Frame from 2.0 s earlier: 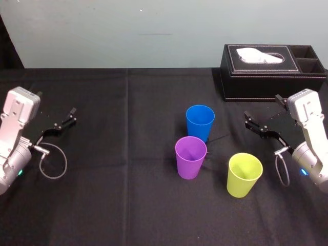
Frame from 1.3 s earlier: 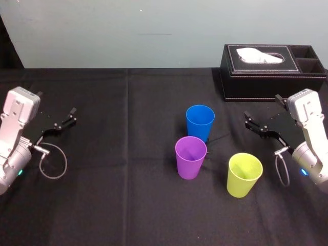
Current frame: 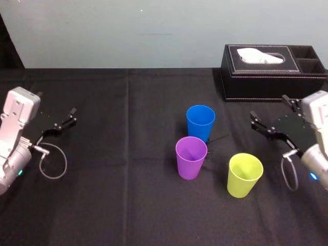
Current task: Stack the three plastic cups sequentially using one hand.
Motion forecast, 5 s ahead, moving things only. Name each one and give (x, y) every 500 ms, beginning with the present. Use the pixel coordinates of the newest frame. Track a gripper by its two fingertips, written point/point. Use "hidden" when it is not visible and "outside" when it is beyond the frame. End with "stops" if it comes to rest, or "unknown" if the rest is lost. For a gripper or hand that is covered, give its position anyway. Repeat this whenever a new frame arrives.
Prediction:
lime green plastic cup: (244, 175) (244, 175) (244, 175) (244, 175) (244, 175) (244, 175) (244, 175) (244, 175) (243, 165) (241, 151) (229, 132)
robot's right gripper: (252, 112)/(282, 98) (269, 137)/(294, 121) (275, 189)/(288, 163) (262, 206)/(272, 176) (252, 202)/(263, 175) (241, 195)/(253, 169) (232, 188)/(245, 163) (231, 186)/(244, 162) (232, 183)/(242, 165) (230, 152)/(242, 136) (213, 116)/(227, 102)

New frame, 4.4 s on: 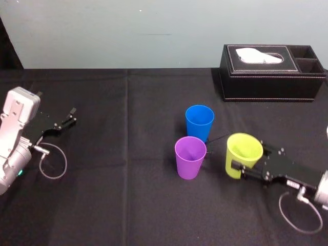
lime green plastic cup: (243, 155) (232, 135) (220, 116) (209, 96) (208, 96) (206, 100) (205, 104) (204, 108) (201, 116) (200, 121) (200, 121)
robot's right gripper: (231, 162)/(243, 146) (216, 120)/(230, 106) (203, 102)/(217, 89) (197, 100)/(211, 87) (195, 100)/(210, 87) (195, 104)/(208, 92) (194, 106)/(208, 94) (193, 109)/(207, 97) (192, 110)/(208, 96) (193, 110)/(211, 94) (208, 129)/(224, 109)

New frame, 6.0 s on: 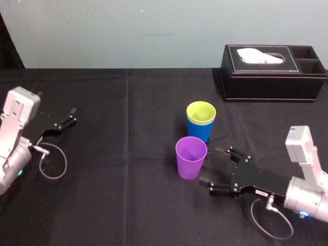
purple plastic cup: (191, 157) (191, 157) (191, 157) (191, 157) (191, 157) (190, 157) (190, 155) (193, 128) (199, 92) (201, 88) (201, 93)
robot's right gripper: (199, 179)/(214, 153) (193, 175)/(208, 151) (186, 171)/(202, 149) (180, 167)/(196, 146) (177, 164)/(193, 142) (177, 163)/(191, 144) (178, 161)/(190, 144) (179, 136)/(192, 119) (185, 92)/(200, 78) (189, 88)/(203, 74) (190, 94)/(205, 81)

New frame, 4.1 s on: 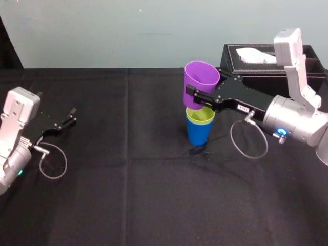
purple plastic cup: (200, 85) (201, 89) (202, 94) (202, 98) (201, 108) (200, 118) stops
robot's right gripper: (186, 87)/(201, 74) (189, 89)/(203, 76) (190, 96)/(205, 83) (190, 100)/(204, 87) (188, 102)/(208, 85) (198, 94)/(220, 79) (226, 76)/(255, 68) (229, 82)/(259, 79) stops

